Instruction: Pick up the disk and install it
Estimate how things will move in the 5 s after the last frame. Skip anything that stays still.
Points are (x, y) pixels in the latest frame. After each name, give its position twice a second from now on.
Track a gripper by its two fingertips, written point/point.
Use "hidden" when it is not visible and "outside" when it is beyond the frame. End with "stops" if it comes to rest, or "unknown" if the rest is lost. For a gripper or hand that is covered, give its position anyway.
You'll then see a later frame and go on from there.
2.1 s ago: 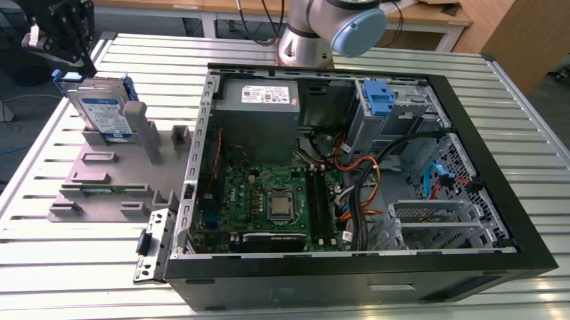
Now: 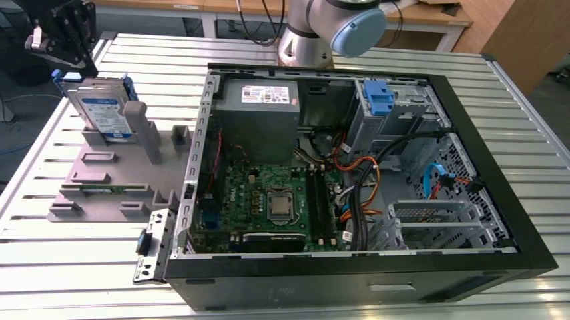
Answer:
black two-finger gripper: (90, 77)/(94, 74) (87, 80)/(95, 70) (83, 83)/(96, 66) (82, 84)/(97, 65) (82, 84)/(97, 65) (82, 84)/(97, 65) (82, 84)/(97, 65) (82, 84)/(97, 65) (83, 84)/(96, 65) (84, 86)/(97, 67) (85, 88)/(98, 69)

